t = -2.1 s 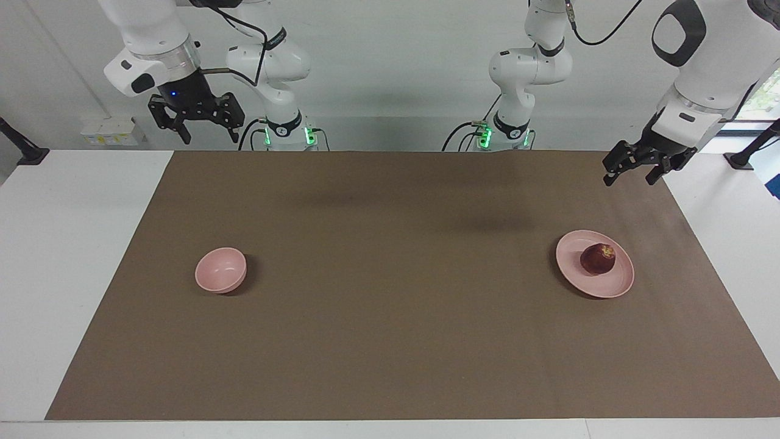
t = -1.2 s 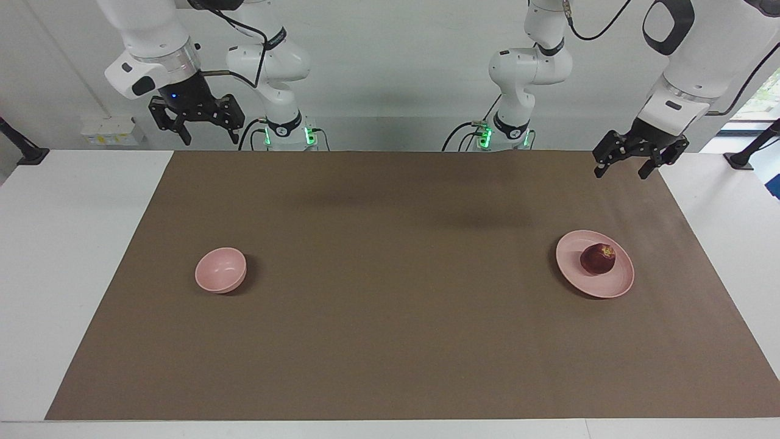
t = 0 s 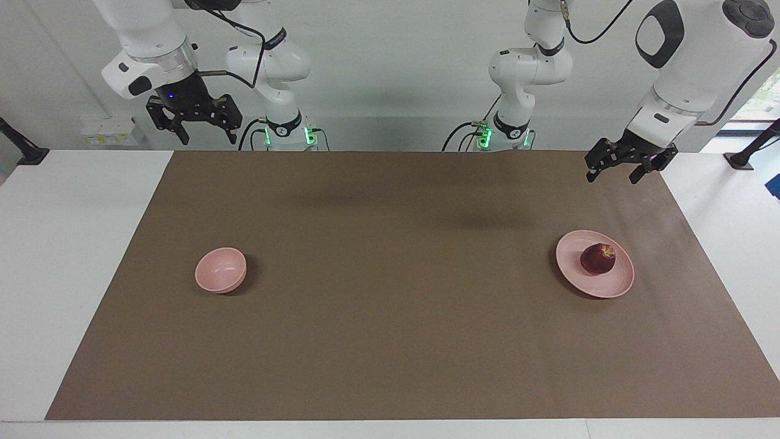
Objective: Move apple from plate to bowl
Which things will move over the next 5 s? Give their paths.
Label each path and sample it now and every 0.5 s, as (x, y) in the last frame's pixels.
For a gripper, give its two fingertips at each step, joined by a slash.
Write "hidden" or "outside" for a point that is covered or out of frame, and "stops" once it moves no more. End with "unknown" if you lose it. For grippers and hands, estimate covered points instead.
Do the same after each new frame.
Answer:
dark red apple: (597, 259) (597, 259) (597, 259) (597, 259) (597, 259) (597, 259) (597, 258) (596, 257) (595, 257) (597, 251) (557, 231)
robot's left gripper: (592, 179)/(632, 180) (589, 183)/(629, 184) (569, 231)/(607, 233) (551, 268)/(587, 270) (568, 269)/(605, 274) (589, 262)/(625, 269) (579, 256)/(614, 264) (579, 254)/(613, 262) (581, 254)/(611, 261) (583, 250)/(610, 255) (555, 232)/(579, 232)
robot's right gripper: (188, 141)/(232, 140) (179, 135)/(224, 134) (189, 152)/(232, 152) (199, 162)/(240, 161) (217, 175)/(257, 172) (243, 173)/(281, 170) (257, 173)/(294, 170) (275, 169)/(311, 168) (291, 167)/(325, 164) (309, 162)/(340, 163) (333, 162)/(359, 165)

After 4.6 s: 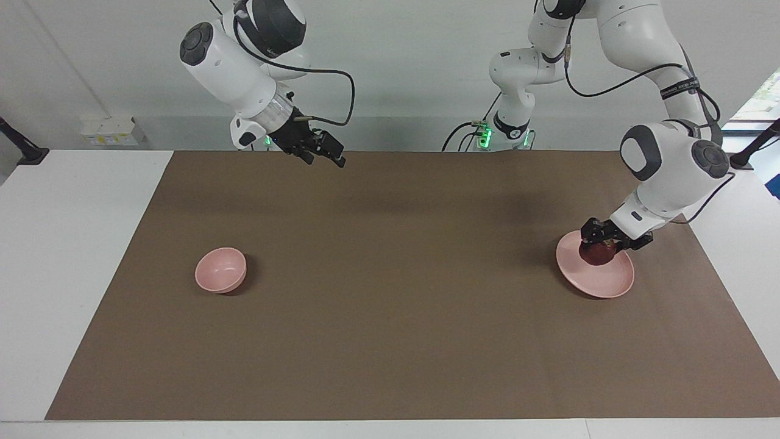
dark red apple: (597, 250) (548, 227) (493, 210) (453, 200) (437, 173) (411, 152) (392, 146) stops
robot's left gripper: (584, 247)/(611, 252) (542, 228)/(564, 225) (493, 220)/(500, 203) (452, 215)/(452, 189) (441, 187)/(438, 159) (408, 163)/(406, 138) (391, 157)/(389, 133) (389, 161)/(385, 137) stops
robot's right gripper: (313, 161)/(342, 164) (339, 164)/(364, 166) (356, 175)/(379, 166) (374, 167)/(395, 151) (384, 168)/(403, 147) (386, 170)/(402, 147) (386, 169)/(401, 147) (385, 171)/(401, 147) (384, 172)/(400, 147) (389, 171)/(400, 153) (391, 170)/(402, 153)

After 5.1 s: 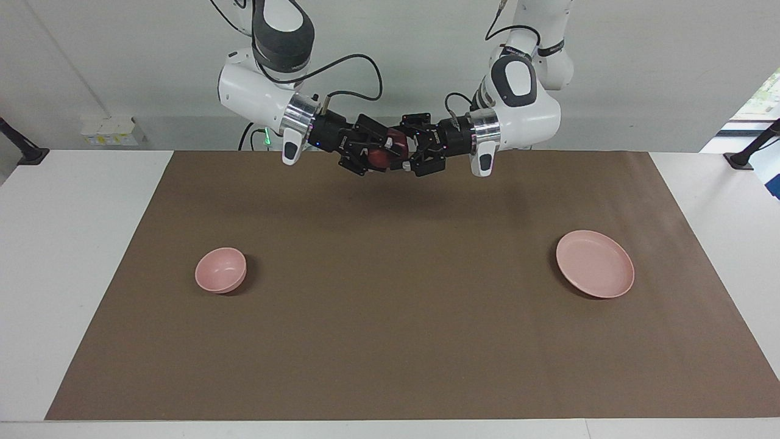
dark red apple: (388, 150) (371, 157) (333, 171) (274, 198) (225, 227) (202, 256) (205, 265) (215, 266) (218, 268) stops
robot's left gripper: (390, 164)/(383, 134) (410, 179)/(405, 153) (461, 202)/(462, 180) (509, 226)/(524, 211) (552, 224)/(583, 217) (603, 201)/(641, 197) (602, 186)/(641, 184) (594, 179)/(634, 179) (596, 168)/(638, 169) (604, 168)/(645, 168) (604, 168)/(645, 168)
robot's right gripper: (391, 170)/(402, 153) (376, 177)/(389, 163) (335, 189)/(348, 177) (273, 216)/(290, 209) (221, 241)/(244, 238) (183, 277)/(211, 273) (196, 284)/(223, 280) (203, 281)/(229, 277) (207, 280)/(233, 276) (203, 279)/(240, 274) (190, 256)/(230, 256)

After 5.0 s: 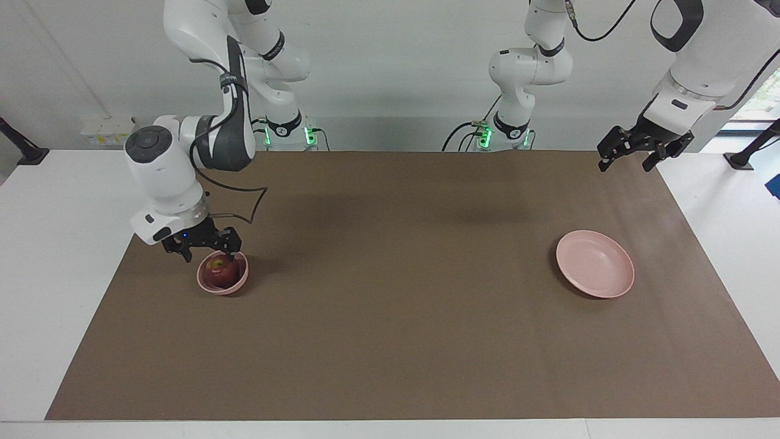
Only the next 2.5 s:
robot's right gripper: (191, 259)/(230, 258) (182, 199)/(223, 202) (180, 147)/(223, 149) (203, 147)/(245, 148) (175, 131)/(219, 131) (170, 131)/(215, 132)

